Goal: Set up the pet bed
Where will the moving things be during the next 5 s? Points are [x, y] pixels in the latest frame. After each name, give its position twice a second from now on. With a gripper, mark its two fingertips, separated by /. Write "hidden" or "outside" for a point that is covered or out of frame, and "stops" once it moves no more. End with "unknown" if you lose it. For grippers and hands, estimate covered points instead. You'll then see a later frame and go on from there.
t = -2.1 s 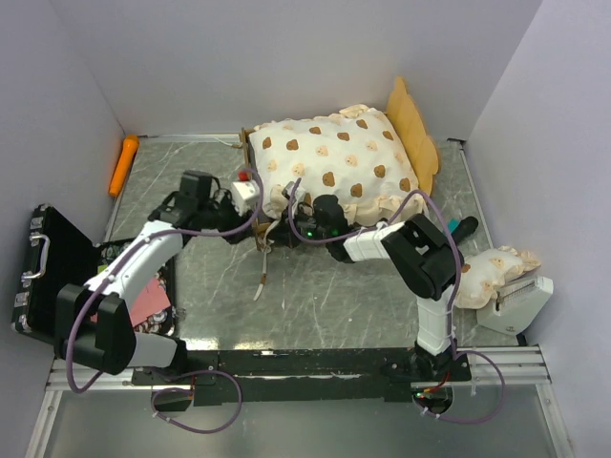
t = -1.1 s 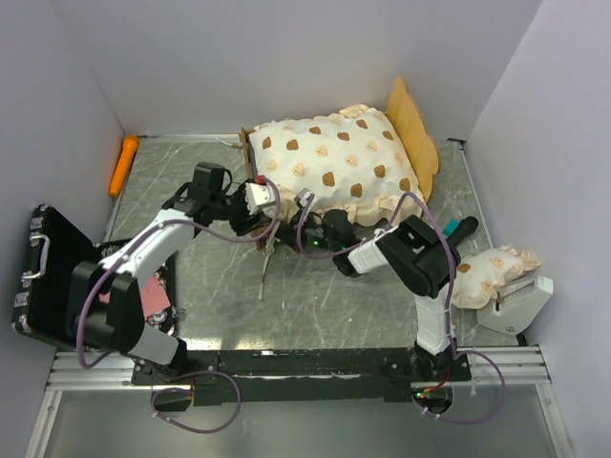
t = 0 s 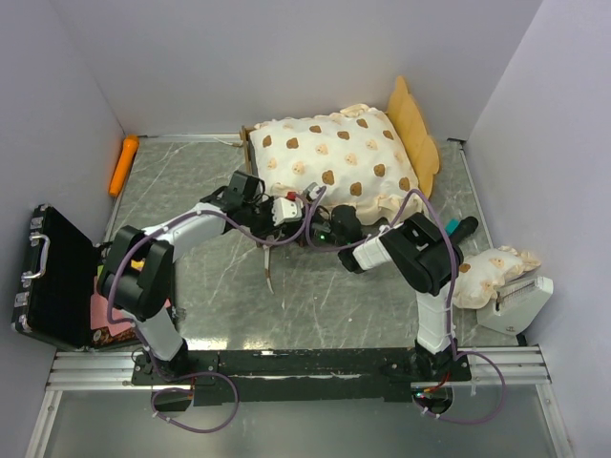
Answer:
wooden pet bed frame: [342, 172] [339, 171] [335, 172] [332, 173] stops
large bear-print cushion with ties: [334, 165] [331, 165] [327, 167] [325, 168] stops
robot's left gripper: [278, 225]/[279, 233] [277, 228]/[277, 230] [272, 232]/[274, 238] [267, 229]/[270, 239] [266, 229]/[270, 238] [263, 237]/[267, 246] [262, 238]/[266, 247] [257, 238]/[261, 246] [253, 230]/[259, 240] [257, 234]/[262, 247] [258, 244]/[258, 244]
robot's right gripper: [277, 227]/[277, 227] [277, 228]/[277, 228] [274, 232]/[274, 232] [272, 232]/[272, 232] [271, 232]/[271, 232] [271, 232]/[271, 232] [268, 232]/[268, 232] [265, 229]/[265, 229] [266, 234]/[266, 234] stops

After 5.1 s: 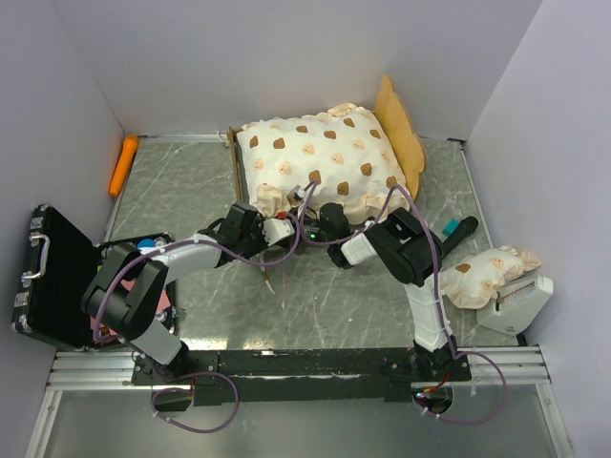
robot's left gripper: [258, 244]/[258, 244] [254, 241]/[254, 241] [255, 244]/[255, 244] [252, 241]/[252, 241] [233, 196]/[233, 196] [213, 187]/[213, 187] [250, 259]/[250, 259] [236, 279]/[236, 279] [214, 257]/[214, 257] [205, 255]/[205, 255] [203, 255]/[203, 255]
robot's right gripper: [264, 238]/[264, 238] [264, 239]/[264, 239] [268, 269]/[279, 258] [263, 266]/[263, 266] [276, 258]/[276, 258] [280, 256]/[280, 256] [281, 256]/[281, 256] [287, 262]/[287, 262] [294, 256]/[294, 256] [300, 230]/[300, 230] [300, 231]/[300, 231]

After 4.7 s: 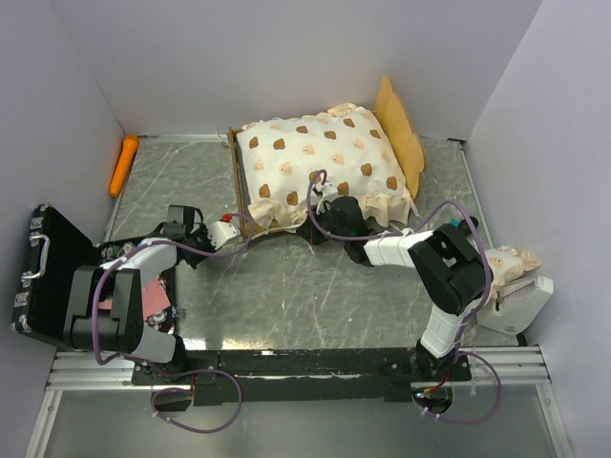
wooden pet bed frame: [329, 171] [329, 171] [329, 171] [329, 171] [329, 171] [319, 169] stops
large bear-print cushion with ties: [323, 168] [323, 168] [323, 168] [323, 168] [322, 170] [311, 169] stops
robot's left gripper: [203, 255]/[203, 255] [203, 263]/[204, 264] [210, 221]/[221, 236] [252, 194]/[267, 214] [258, 204]/[258, 204] [224, 202]/[224, 202] [203, 183]/[216, 200] [237, 179]/[249, 203] [313, 204]/[317, 228] [315, 212]/[317, 232] [316, 224]/[317, 226]
robot's right gripper: [298, 229]/[298, 229] [297, 234]/[297, 234] [263, 262]/[264, 260] [303, 235]/[324, 215] [364, 197]/[391, 192] [365, 192]/[392, 185] [389, 187]/[419, 185] [386, 220]/[411, 220] [384, 218]/[410, 219] [383, 224]/[408, 225] [380, 226]/[404, 226]

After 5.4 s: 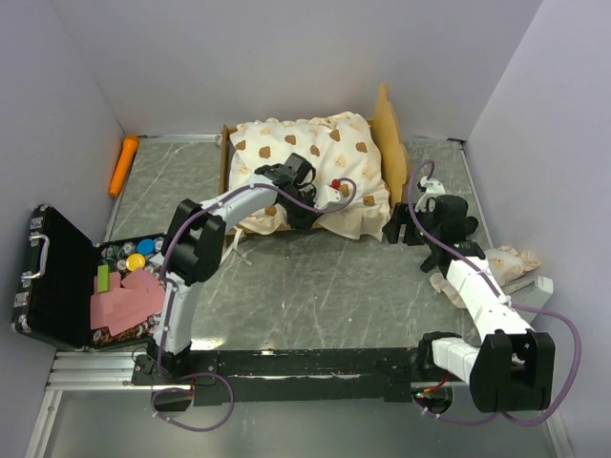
wooden pet bed frame: [313, 171] [302, 179] [302, 179] [302, 179] [303, 179] [304, 178] [305, 176] [305, 176] [305, 176] [296, 170] [292, 170]
large bear-print cushion with ties: [307, 175] [294, 182] [294, 182] [292, 180] [295, 180] [298, 179] [299, 177] [298, 176] [298, 176] [290, 171] [287, 171]
robot's left gripper: [310, 229]/[310, 231] [297, 238]/[298, 240] [298, 239]/[298, 240] [297, 239]/[297, 241] [297, 238]/[298, 240] [302, 235]/[302, 237] [304, 232]/[305, 234] [305, 230]/[305, 232] [304, 230]/[305, 232] [298, 220]/[298, 222] [294, 223]/[294, 224]
robot's right gripper: [383, 228]/[406, 227] [357, 243]/[378, 241] [358, 234]/[358, 234] [350, 197]/[350, 197] [350, 208]/[357, 206] [349, 229]/[368, 221] [333, 248]/[346, 244] [331, 225]/[344, 225] [340, 224]/[340, 224] [342, 261]/[342, 261] [339, 285]/[339, 285]

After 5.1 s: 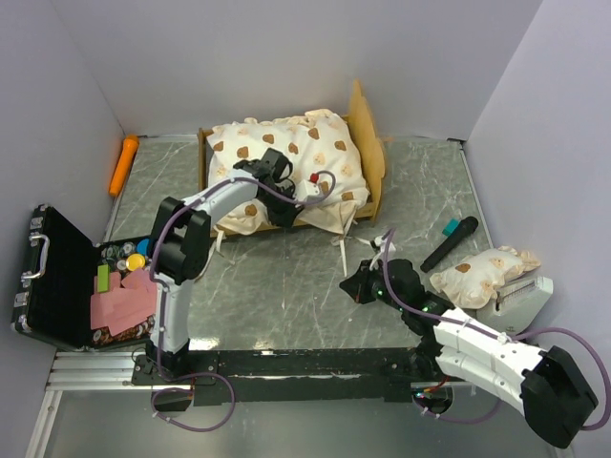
large bear-print cushion with ties: [286, 171] [284, 172] [282, 174] [279, 177] [279, 177] [279, 177] [279, 177] [279, 177] [278, 177] [273, 180] [276, 182]
robot's left gripper: [291, 226]/[291, 228] [284, 218]/[287, 233] [315, 225]/[312, 249] [325, 248]/[317, 277] [341, 251]/[327, 279] [335, 274]/[335, 274] [320, 256]/[320, 256] [318, 253]/[318, 253] [317, 251]/[317, 251] [311, 232]/[311, 232] [309, 233]/[309, 233]
robot's right gripper: [340, 285]/[340, 285] [347, 283]/[347, 283] [332, 281]/[332, 281] [325, 288]/[325, 288] [325, 287]/[325, 287] [327, 277]/[327, 277] [355, 241]/[375, 239] [333, 254]/[351, 249] [334, 235]/[334, 235] [315, 231]/[315, 231] [333, 235]/[333, 235]

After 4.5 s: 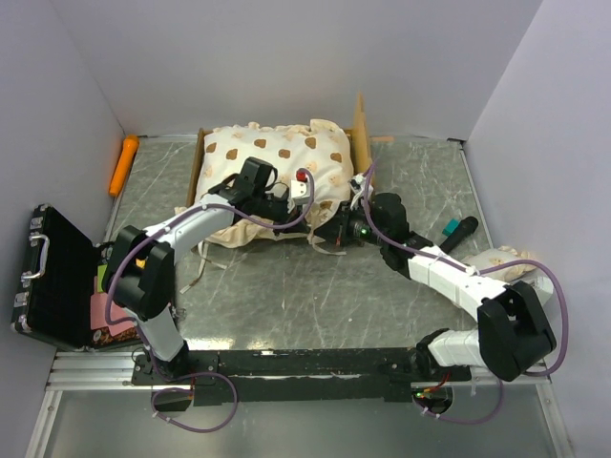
robot's left gripper: [310, 232]/[310, 232] [309, 233]/[309, 233] [313, 237]/[313, 237] [321, 246]/[321, 246] [315, 238]/[315, 238] [314, 235]/[314, 235] [313, 237]/[313, 237] [327, 271]/[327, 271] [335, 294]/[335, 294] [338, 291]/[337, 304] [317, 268]/[317, 285]
robot's right gripper: [314, 231]/[314, 231] [335, 236]/[335, 236] [372, 248]/[380, 251] [342, 265]/[360, 260] [329, 276]/[347, 268] [337, 270]/[340, 270] [314, 289]/[316, 288] [343, 256]/[356, 255] [351, 274]/[365, 275] stops

